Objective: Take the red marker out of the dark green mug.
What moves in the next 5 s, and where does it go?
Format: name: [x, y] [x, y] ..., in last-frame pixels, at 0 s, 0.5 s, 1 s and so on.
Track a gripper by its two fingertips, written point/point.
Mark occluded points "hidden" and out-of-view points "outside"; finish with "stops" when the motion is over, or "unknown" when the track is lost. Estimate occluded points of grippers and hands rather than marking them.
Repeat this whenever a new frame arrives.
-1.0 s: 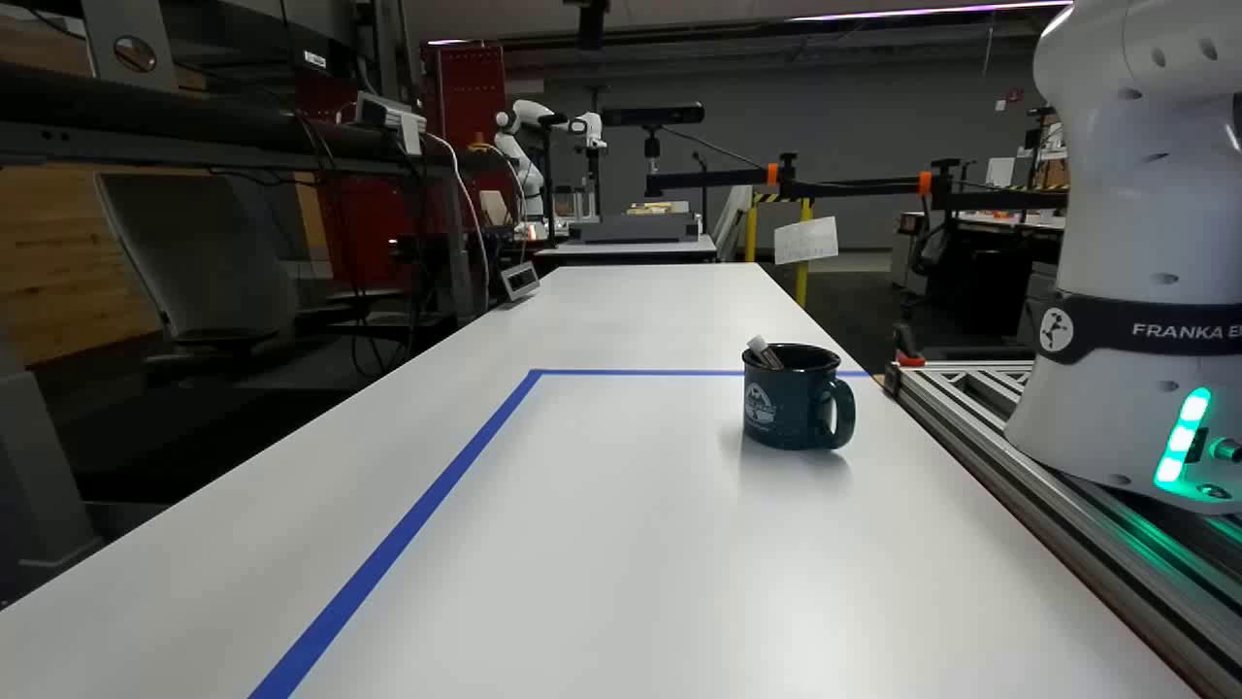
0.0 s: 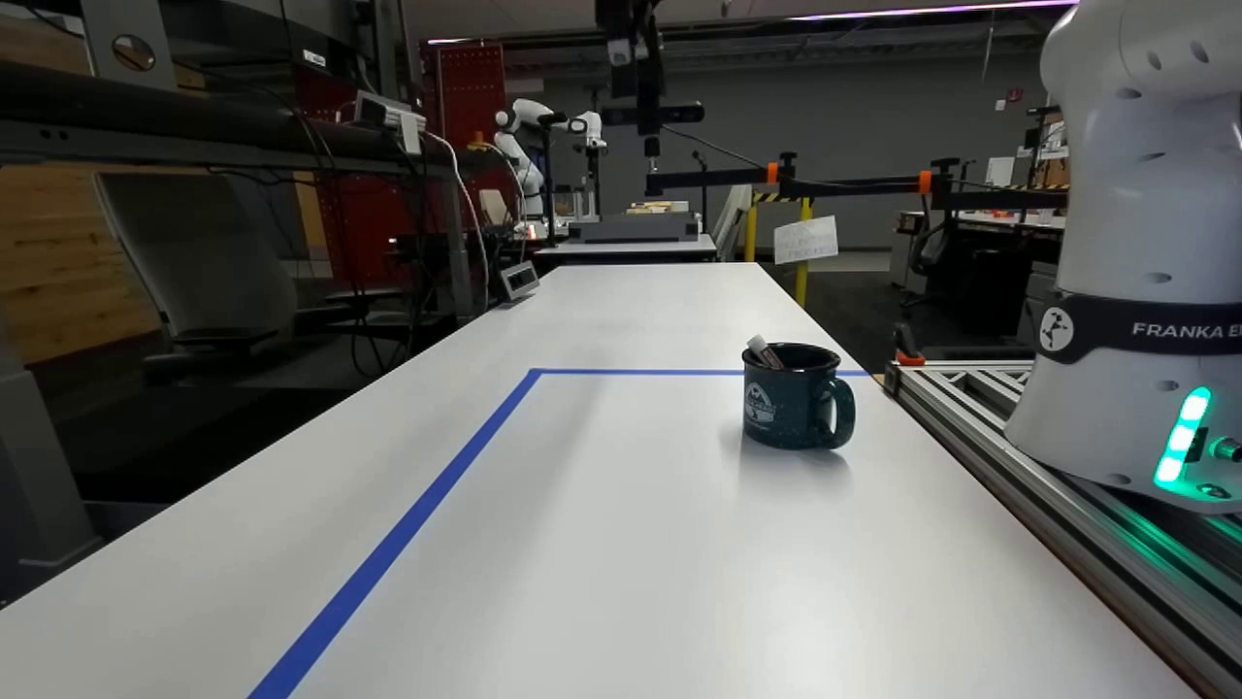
red marker: [784, 377] [784, 377] [784, 377] [784, 377] [784, 377] [784, 377] [784, 377] [784, 377] [783, 377] [779, 376] [764, 332]
gripper: [649, 137]/[629, 105] [723, 210]/[699, 188] [771, 256]/[747, 243] [776, 278]/[753, 276] [764, 296]/[738, 305] [764, 302]/[737, 314] [774, 312]/[747, 325] [768, 328]/[746, 339] [765, 343]/[751, 352] [756, 339]/[749, 343] [746, 292]/[738, 293]

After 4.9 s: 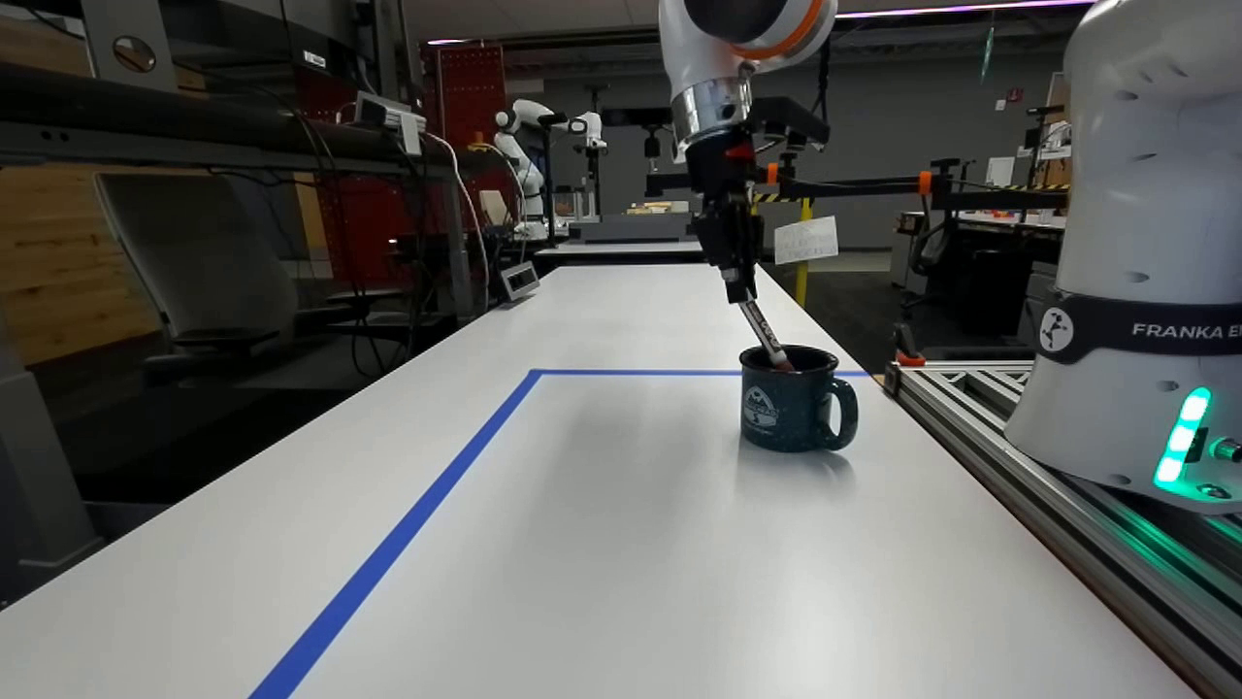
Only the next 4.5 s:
red marker: [769, 338] [738, 294] [720, 317] [703, 345] [689, 371] [691, 388] [692, 405] stops
gripper: [747, 300]/[740, 301] [732, 259]/[723, 257] [713, 264]/[702, 256] [700, 305]/[689, 299] [689, 345]/[678, 341] [684, 373]/[674, 372] [667, 383]/[652, 388] [640, 371]/[617, 387] [635, 328]/[634, 350] [636, 295]/[636, 318]

